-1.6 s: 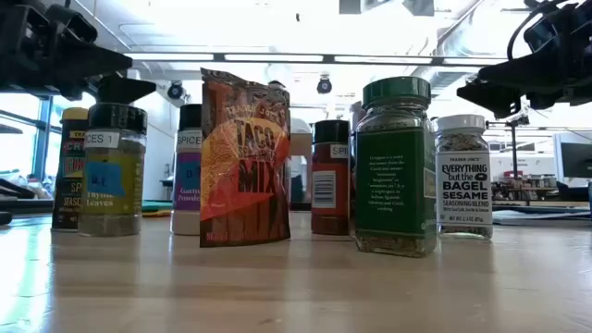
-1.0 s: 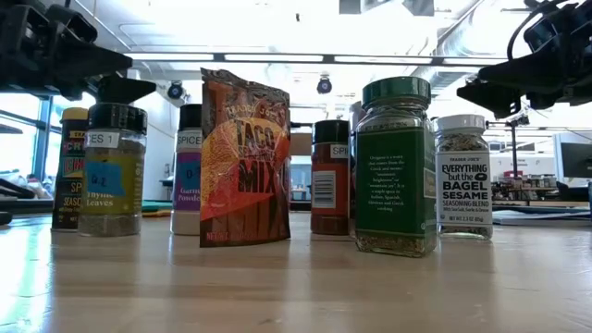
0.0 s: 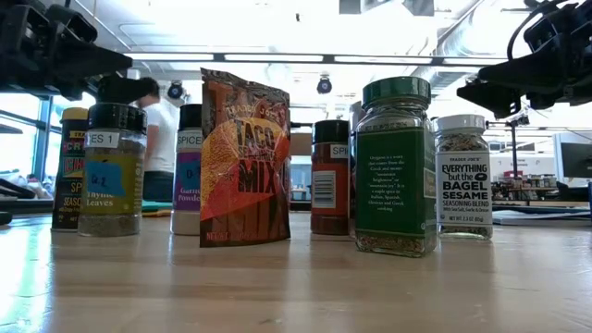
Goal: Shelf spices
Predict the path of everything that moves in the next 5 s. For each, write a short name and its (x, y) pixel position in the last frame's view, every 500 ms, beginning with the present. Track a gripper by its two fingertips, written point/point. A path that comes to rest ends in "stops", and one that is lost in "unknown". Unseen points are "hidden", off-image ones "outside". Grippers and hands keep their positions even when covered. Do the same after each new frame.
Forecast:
white-capped bagel seasoning jar: (463, 178) (463, 178) (463, 178) (463, 178) (463, 178) (463, 178) (463, 178) (463, 178) (449, 158) (373, 58) (377, 95)
robot's left gripper: (156, 87)/(134, 65) (157, 78)/(135, 54) (155, 41)/(131, 10) (153, 30)/outside (153, 32)/outside stops
robot's right gripper: (477, 78)/(455, 94) (476, 78)/(455, 92) outside/(473, 9) outside outside/(378, 27) (437, 45)/(425, 74) (462, 113)/(452, 126) (456, 135)/(447, 144) (455, 112)/(448, 121) (378, 33)/(379, 40) (381, 80)/(380, 85)

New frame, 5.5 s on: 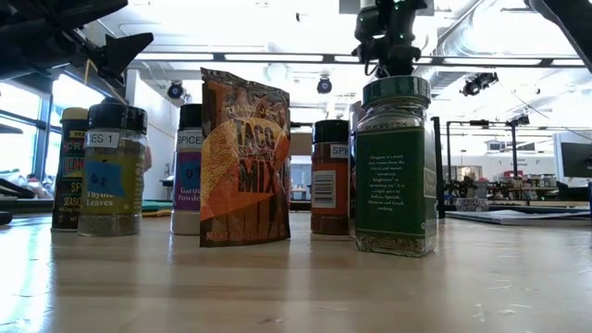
robot's left gripper: (154, 36)/(130, 3) (154, 36)/(129, 3) (154, 36)/(130, 3) (154, 37)/(130, 2) (155, 40)/outside (158, 46)/(142, 6) (170, 67)/(161, 32) (174, 79)/(166, 45) stops
robot's right gripper: (392, 104)/(388, 107) (392, 106)/(389, 109) (399, 100)/(394, 99) (387, 40)/(385, 50) outside (344, 24)/(340, 50) (323, 52)/(330, 78) (326, 116)/(336, 125) (324, 129)/(334, 138) (337, 127)/(345, 135) (336, 138)/(340, 144)

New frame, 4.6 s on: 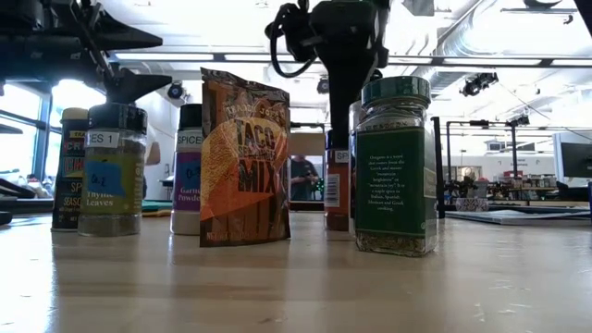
red spice jar with black cap: (342, 179) (336, 179) (336, 180) (337, 181) (338, 181) (339, 180) (342, 180) (340, 181) (338, 181) (337, 146) (337, 102)
robot's right gripper: (339, 127)/(346, 136) (334, 139)/(338, 145) (338, 140)/(342, 144) (336, 141)/(338, 146) (335, 144)/(338, 148) (339, 146)/(340, 148) (343, 141)/(343, 144) (348, 124)/(346, 133) (338, 149)/(335, 153) (339, 156)/(337, 158) (334, 77)/(337, 84)

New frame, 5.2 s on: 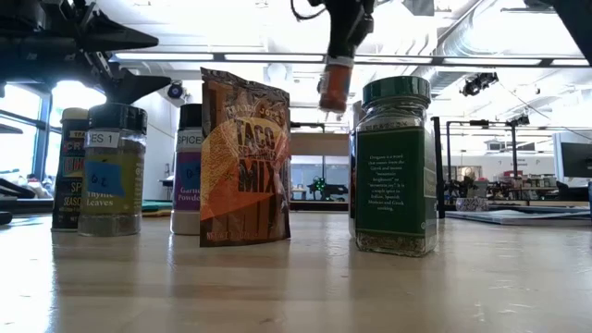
robot's right gripper: (336, 58)/(342, 65) (356, 87)/(364, 91) (355, 96)/(364, 100) (356, 104)/(364, 107) (356, 105)/(367, 107) (354, 97)/(365, 99) (329, 44)/(330, 50) (301, 61)/(299, 73) (382, 21)/(355, 51) outside/(374, 36) (446, 31)/(356, 54)

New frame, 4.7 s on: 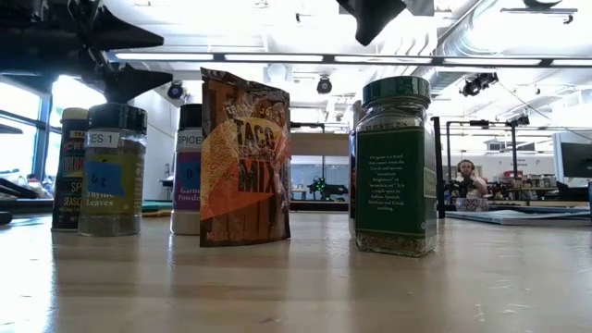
green oregano jar: (396, 167) (400, 167) (404, 167) (399, 157) (307, 41) (322, 92) (330, 112) (333, 114) stops
robot's right gripper: outside/(366, 41) (442, 58)/(351, 73) (443, 97)/(355, 104) (426, 104)/(366, 108) outside (323, 70)/(325, 76) (330, 96)/(331, 100) (332, 100)/(333, 102) (333, 105)/(333, 106) (334, 111)/(334, 108) (336, 109)/(335, 104)

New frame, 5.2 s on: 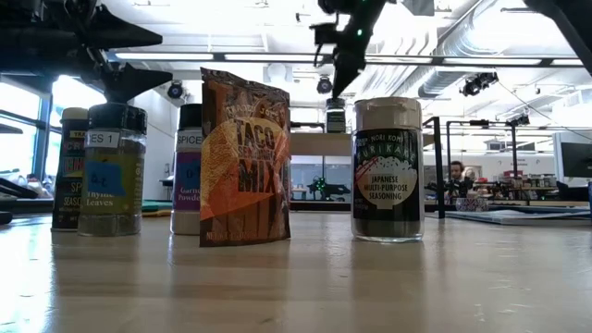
dark seasoning bottle with yellow cap: (75, 170) (75, 170) (75, 170) (75, 170) (75, 170) hidden hidden (130, 169) (131, 169) (163, 110) (223, 83)
robot's left gripper: (174, 76)/(164, 42) (171, 74)/(159, 44) (110, 102)/(91, 72) (39, 154)/(25, 143) (64, 166)/(64, 164) (96, 167)/(104, 163) (101, 161)/(111, 159) (123, 139)/(132, 136) (137, 142)/(143, 140) (164, 95)/(166, 87) (245, 25)/(248, 13)
robot's right gripper: (334, 97)/(334, 92) (350, 42)/(349, 45) (351, 40)/(352, 41) stops

